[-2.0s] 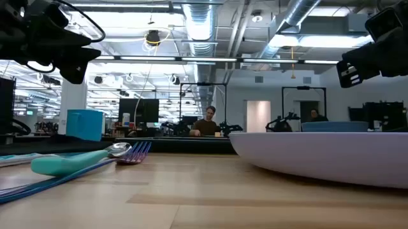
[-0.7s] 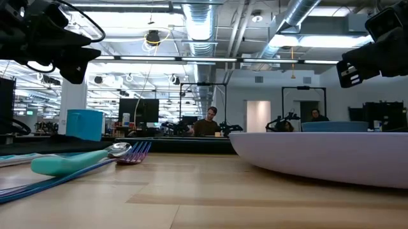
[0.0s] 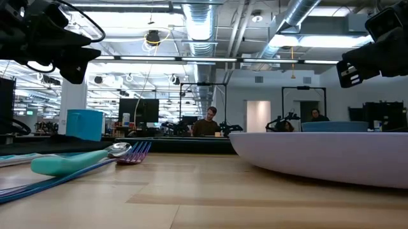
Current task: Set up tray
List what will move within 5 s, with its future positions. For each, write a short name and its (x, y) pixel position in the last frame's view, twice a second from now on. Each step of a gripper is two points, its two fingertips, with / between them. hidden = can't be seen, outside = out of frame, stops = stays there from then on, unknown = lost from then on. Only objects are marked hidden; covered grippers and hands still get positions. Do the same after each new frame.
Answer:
robot's left gripper: (99, 54)/(91, 45) (99, 54)/(91, 45) (99, 54)/(91, 45) (99, 54)/(91, 45) (109, 57)/(107, 50) (117, 51)/(117, 42) (109, 63)/(116, 60) (80, 63)/(93, 65) (46, 86)/(67, 90) (68, 91)/(86, 94) (64, 108)/(83, 108)

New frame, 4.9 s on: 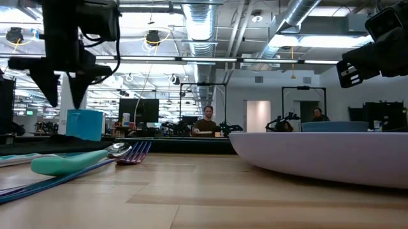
blue mug: (84, 125) (84, 125) (84, 125) (84, 125) (84, 125) (84, 125) (85, 125) (90, 124) (98, 117) (131, 105) (155, 99)
robot's left gripper: (57, 107)/(76, 109) (56, 114)/(75, 114) (62, 117)/(80, 119) (70, 117)/(87, 119) (72, 117)/(89, 119) (66, 125)/(82, 130) (68, 127)/(78, 130) (71, 128)/(75, 129) (83, 118)/(86, 119) (130, 96)/(133, 95) (153, 101)/(155, 101)

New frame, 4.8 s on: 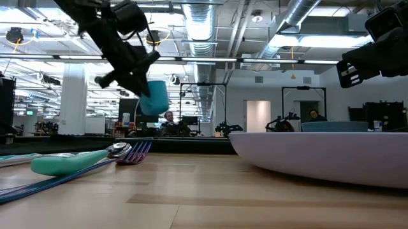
blue mug: (154, 98) (157, 100) (160, 102) (186, 88) (184, 91) (180, 103) (177, 113) (184, 118) (187, 124) (183, 125) (180, 125)
robot's left gripper: (147, 97)/(150, 97) (163, 101)/(164, 101) (177, 100)/(178, 100) (195, 84)/(195, 84) (195, 90)/(196, 90) (193, 106)/(193, 106) (186, 113)/(186, 112) (185, 113)/(185, 113) (180, 117)/(181, 117) (175, 118)/(175, 119) (173, 120)/(173, 121)

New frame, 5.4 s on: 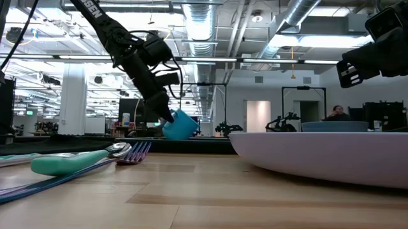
blue mug: (180, 125) (175, 126) (172, 127) (169, 127) (168, 128) stops
robot's left gripper: (172, 121)/(172, 121) (165, 122)/(166, 124) (156, 125)/(156, 128) (150, 124)/(150, 127) (146, 123)/(146, 126) (148, 119)/(149, 122) (148, 116)/(149, 120) (147, 103)/(149, 106) (154, 19)/(152, 13) (129, 6)/outside (129, 7)/(124, 0)
robot's right gripper: (346, 59)/(346, 59) (346, 59)/(346, 59) (346, 59)/(346, 59) (346, 59)/(346, 59) (346, 59)/(346, 59) (346, 59)/(346, 59) (346, 59)/(346, 59) (346, 59)/(346, 59) (346, 59)/(346, 59) (346, 59)/(346, 59) (341, 35)/(341, 35)

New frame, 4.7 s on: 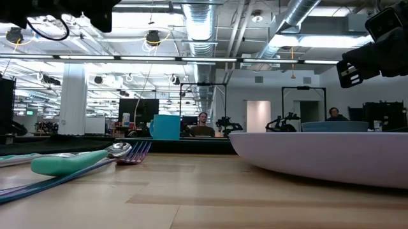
lavender plate: (333, 158) (333, 158) (333, 158) (333, 158) (333, 158) (333, 158) (323, 145) (263, 79) (222, 98) (200, 121) (196, 127)
robot's left gripper: outside (129, 26)/(125, 21) (128, 27)/(124, 21) (128, 26)/(124, 21) (126, 24)/(121, 18) stops
robot's right gripper: (346, 59)/(346, 59) outside (311, 30)/(311, 30) (327, 93)/(326, 101) (355, 124)/(355, 132) (364, 148)/(365, 153) (335, 127)/(335, 128) (282, 94)/(282, 94) (244, 106)/(244, 106) (226, 123)/(226, 123) (223, 125)/(223, 125)

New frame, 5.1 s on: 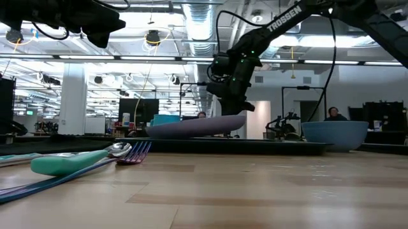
lavender plate: (196, 127) (193, 129) (189, 131) (190, 134) (192, 137) stops
robot's left gripper: (126, 23)/(121, 17) (126, 24)/(120, 18) (125, 24)/(120, 18) (125, 25)/(120, 18) (125, 25)/(120, 18) (125, 25)/(120, 20) (129, 1)/outside outside outside stops
robot's right gripper: (223, 125)/(223, 125) (219, 124)/(219, 124) (216, 123)/(216, 123) (218, 135)/(218, 136) (218, 134)/(222, 135) (235, 107)/(240, 110) (288, 79)/(290, 83) (335, 105)/(334, 107) (342, 116)/(339, 118) (345, 128)/(341, 127) (349, 136)/(347, 136)

